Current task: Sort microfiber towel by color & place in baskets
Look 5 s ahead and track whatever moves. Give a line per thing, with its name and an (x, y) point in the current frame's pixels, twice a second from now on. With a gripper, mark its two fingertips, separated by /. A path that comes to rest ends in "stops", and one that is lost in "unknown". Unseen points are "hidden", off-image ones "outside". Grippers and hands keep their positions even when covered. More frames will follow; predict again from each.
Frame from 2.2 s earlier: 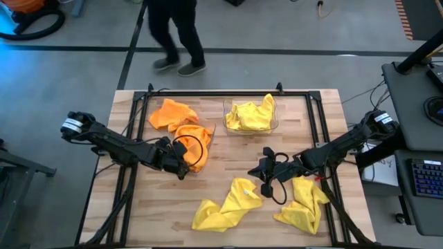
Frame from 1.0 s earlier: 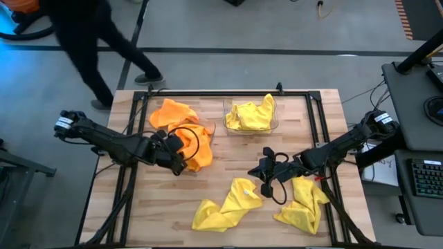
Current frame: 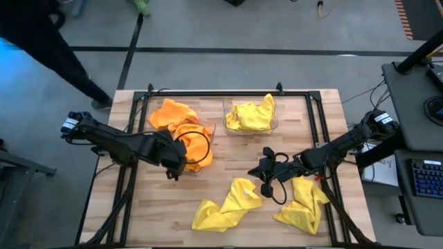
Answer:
robot's left gripper: (174, 146)/(179, 160) (191, 147)/(192, 158) (188, 150)/(189, 151) (186, 152)/(186, 152) (186, 152)/(186, 152) (187, 148)/(188, 151) (189, 152)/(191, 159) (193, 174)/(195, 182) stops
robot's right gripper: (248, 173)/(248, 173) (248, 173)/(248, 173) (248, 172)/(248, 172) (248, 172)/(248, 172) (248, 172)/(248, 172) (248, 172)/(248, 172) (248, 172)/(248, 172) (247, 173)/(247, 173) (253, 187)/(253, 187) (259, 192)/(259, 192) (255, 207)/(256, 201)

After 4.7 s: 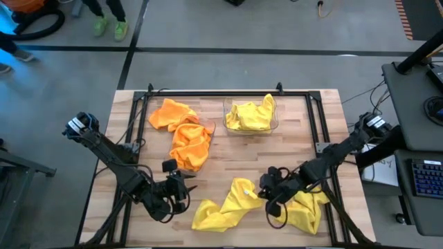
yellow towel with white tag: (228, 208) (227, 208) (227, 208) (231, 203) (235, 198) (243, 150) (248, 122) (248, 106) (247, 91) (243, 101) (242, 109)
robot's right gripper: (259, 197)/(259, 196) (254, 205)/(256, 198) (250, 199)/(251, 196) (250, 196)/(250, 196) (250, 166)/(250, 166) (255, 131)/(255, 131) (263, 87)/(263, 87) (276, 48)/(276, 48) (255, 45)/(255, 45) (239, 65)/(239, 65) (240, 83)/(240, 83)

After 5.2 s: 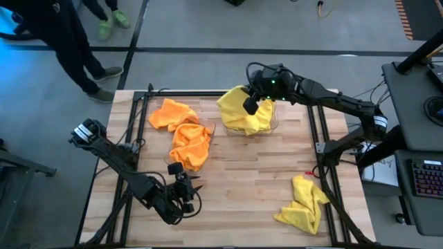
robot's right gripper: (242, 88)/(242, 88) (254, 97)/(254, 97) (263, 102)/(263, 102) (261, 106)/(261, 106) (262, 110)/(262, 109) (263, 106)/(267, 101) (239, 103)/(243, 98) (239, 108)/(240, 106) (236, 114)/(236, 114) stops

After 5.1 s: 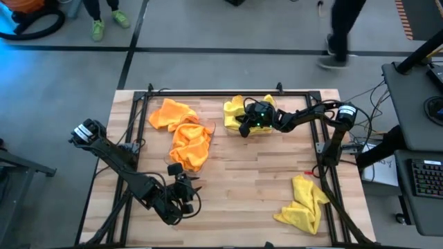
robot's right gripper: (236, 117)/(236, 117) (238, 117)/(238, 117) (237, 116)/(237, 116) (241, 111)/(241, 111) (245, 108)/(245, 108) (245, 114)/(245, 114) (246, 106)/(246, 106) (253, 118)/(253, 118) (252, 138)/(252, 138) (254, 131)/(254, 131) (254, 127)/(254, 127)

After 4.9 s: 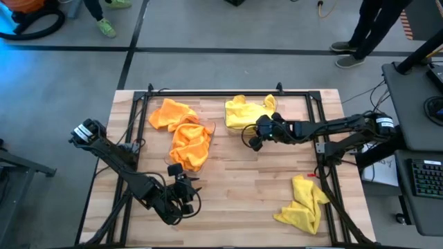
robot's right gripper: (253, 128)/(253, 128) (254, 121)/(254, 121) (255, 119)/(255, 119) (255, 119)/(255, 119) (255, 120)/(255, 120) (255, 119)/(255, 119) (255, 118)/(255, 118) (251, 118)/(251, 118) (249, 119)/(249, 119) (252, 124)/(252, 124) (253, 124)/(253, 124)

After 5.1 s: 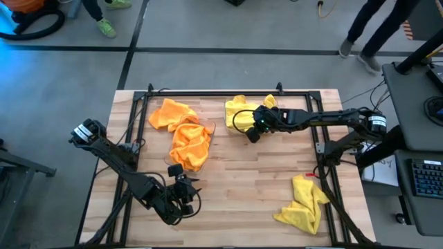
robot's left gripper: (199, 180)/(201, 187) (199, 180)/(201, 187) (199, 180)/(201, 187) (199, 180)/(201, 187) (199, 180)/(201, 187) (199, 180)/(201, 187) (199, 183)/(201, 190) (187, 170)/(189, 178) (177, 149)/(179, 152) (172, 139)/(172, 139) (169, 124)/(169, 124)
robot's right gripper: (253, 123)/(253, 123) (254, 124)/(254, 124) (253, 124)/(253, 124) (253, 124)/(253, 124) (254, 125)/(254, 125) (253, 124)/(253, 124) (248, 120)/(248, 120) (244, 134)/(244, 134) (245, 158)/(245, 158) (248, 172)/(248, 172) (246, 172)/(246, 172)

